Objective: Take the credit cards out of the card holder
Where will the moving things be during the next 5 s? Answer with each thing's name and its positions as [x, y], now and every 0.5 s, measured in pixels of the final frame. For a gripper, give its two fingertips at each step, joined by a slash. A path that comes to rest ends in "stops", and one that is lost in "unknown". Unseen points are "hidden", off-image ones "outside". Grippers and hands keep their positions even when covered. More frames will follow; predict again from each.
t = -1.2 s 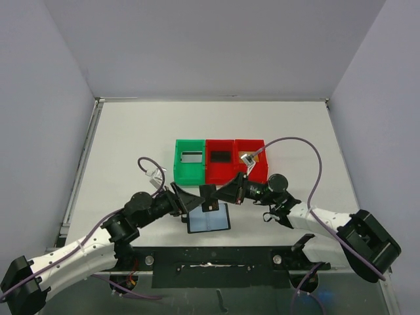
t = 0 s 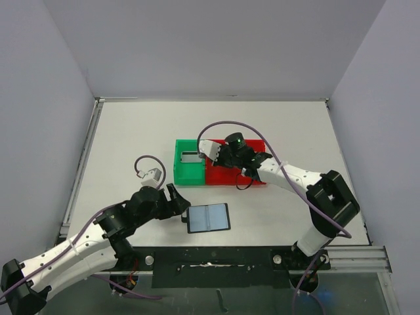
robot's left gripper: [176, 207]/[189, 204] [175, 208]/[188, 204] [175, 206]/[188, 203] [176, 208]/[190, 204] [182, 208]/[196, 206] [188, 213]/[202, 210] [192, 214]/[203, 211] [190, 219]/[200, 217] [193, 219]/[197, 219] stops
robot's right gripper: [219, 155]/[219, 155] [218, 154]/[218, 154] [220, 156]/[220, 151] [220, 160]/[221, 150] [217, 150]/[226, 133] [222, 181]/[241, 180] [220, 200]/[227, 201] [220, 211]/[226, 212] [221, 213]/[221, 213] [211, 213]/[212, 213] [216, 213]/[221, 214]

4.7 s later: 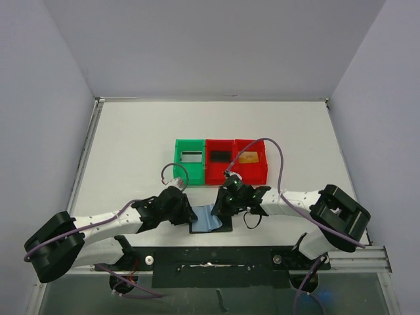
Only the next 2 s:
robot's left gripper: [194, 219]/[197, 219] [196, 220]/[198, 219] [201, 220]/[203, 219] [185, 203]/[200, 201] [132, 153]/[154, 144]
robot's right gripper: [212, 213]/[213, 213] [217, 215]/[220, 215] [216, 215]/[219, 215] [224, 189]/[246, 190] [273, 139]/[301, 142]

